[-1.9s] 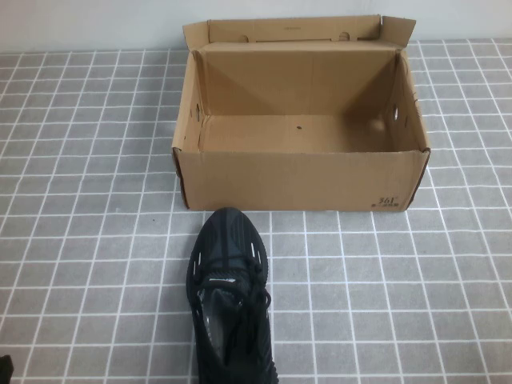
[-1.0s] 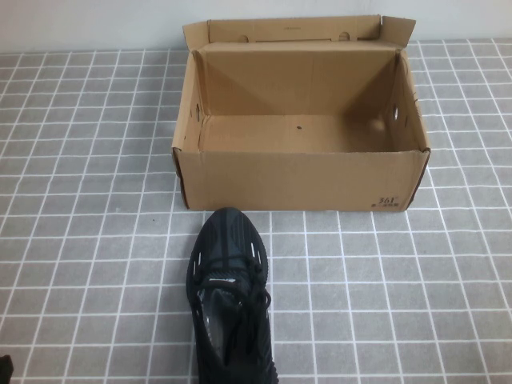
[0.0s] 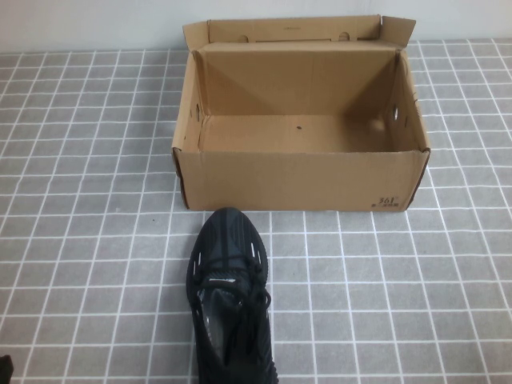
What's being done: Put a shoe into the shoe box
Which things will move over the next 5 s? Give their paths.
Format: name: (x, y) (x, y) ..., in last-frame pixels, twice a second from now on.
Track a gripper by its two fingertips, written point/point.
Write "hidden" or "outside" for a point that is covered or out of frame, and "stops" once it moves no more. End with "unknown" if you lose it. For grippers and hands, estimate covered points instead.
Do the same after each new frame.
robot's right gripper: outside outside outside outside (423, 275)/(423, 275) (291, 331)/(291, 331) (222, 315)/(229, 273) (215, 308)/(220, 266) (229, 303)/(230, 263) (219, 291)/(220, 252) (223, 280)/(223, 272)

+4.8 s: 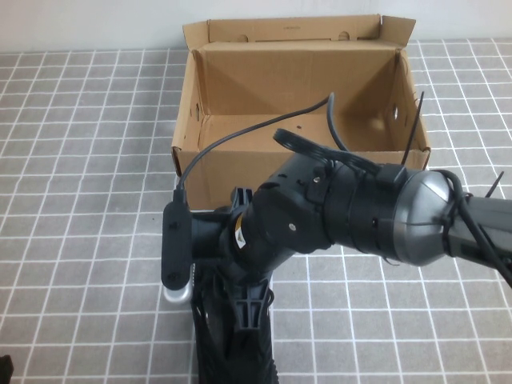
black sneaker: (230, 302) (249, 303) (268, 304) (265, 288) (245, 261) (226, 234) (236, 202) (245, 171) (252, 160) (286, 152) (301, 145)
robot's left gripper: (1, 366)/(1, 366) (1, 366)/(1, 366) (1, 366)/(1, 366) (1, 366)/(1, 366) outside outside (105, 191)/(105, 191) (122, 125)/(122, 125) (102, 132)/(102, 132) (196, 192)/(196, 192) (260, 173)/(260, 173)
robot's right gripper: (220, 289)/(221, 265) (231, 275)/(231, 274) (263, 252)/(264, 250) (267, 222)/(267, 220) (254, 194)/(255, 193) (243, 167)/(244, 166) (226, 144)/(227, 143) (270, 111)/(271, 110) (278, 106)/(280, 106) (293, 99)/(294, 98) (314, 91)/(315, 90)

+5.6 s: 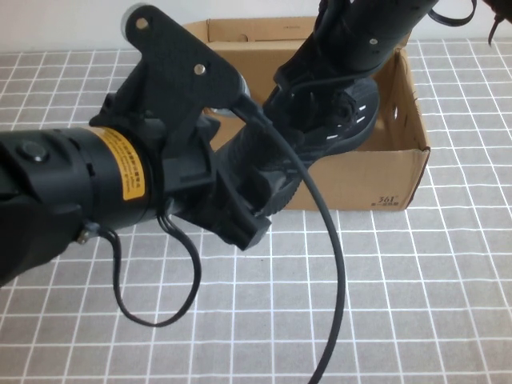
black sneaker: (292, 140) (293, 136) (301, 132) (305, 127) (300, 123) (269, 129) (244, 105) (261, 75) (293, 66) (291, 79) (293, 89)
robot's left gripper: (216, 132)/(266, 177) (246, 131)/(301, 176) (234, 113)/(290, 152) (255, 132)/(280, 151) (256, 137)/(259, 139) (244, 137)/(245, 138) (223, 109)/(224, 110) (240, 58)/(242, 59) (259, 50)/(260, 51) (247, 67)/(248, 68) (253, 71)/(253, 73)
robot's right gripper: (318, 88)/(319, 87) (313, 87)/(314, 86) (314, 87)/(315, 86) (311, 89)/(312, 88) (306, 89)/(307, 88) (296, 88)/(323, 75) (367, 17)/(370, 15) (437, 105)/(437, 105) outside outside outside

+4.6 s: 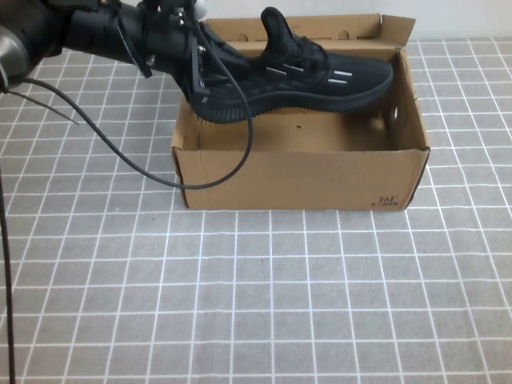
black sneaker: (290, 82) (294, 90) (297, 96) (296, 108) (286, 119) (282, 124) (282, 124) (282, 124) (285, 124) (288, 123) (295, 122)
robot's left gripper: (248, 66)/(248, 67) (253, 74)/(253, 75) (256, 80)/(257, 81) (258, 98)/(258, 100) (252, 76)/(259, 93) (245, 35)/(264, 40) (263, 70)/(288, 75) (262, 93)/(293, 94) (267, 105)/(298, 103) (287, 96)/(294, 96) (306, 91)/(306, 91)

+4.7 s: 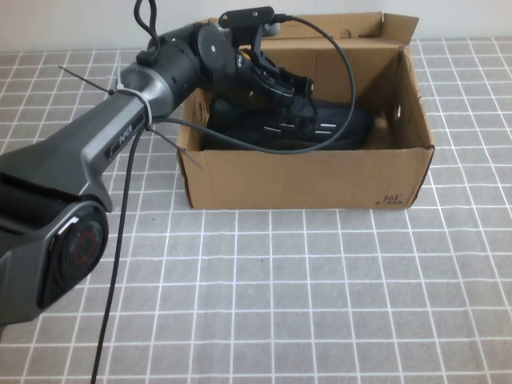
black sneaker: (290, 123) (298, 121) (306, 119) stops
robot's left gripper: (291, 94)/(292, 94) (314, 87)/(314, 87) (313, 82)/(313, 83) (300, 70)/(328, 78) (296, 60)/(299, 62) outside (88, 49)/(88, 49) outside (51, 318)/(52, 318) (62, 330)/(62, 330) (62, 330)/(62, 330)

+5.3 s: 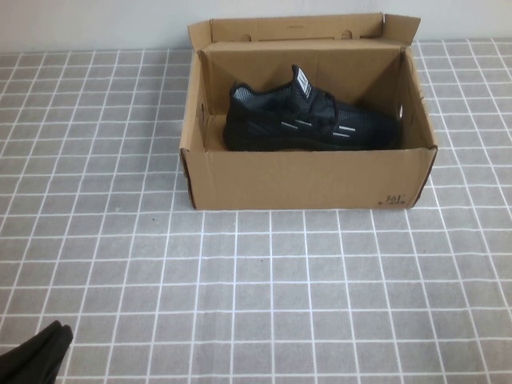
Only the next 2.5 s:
robot's left gripper: (62, 331)/(63, 331) (63, 331)/(63, 331) (63, 331)/(63, 331) (56, 328)/(56, 328) (3, 346)/(3, 346) unknown

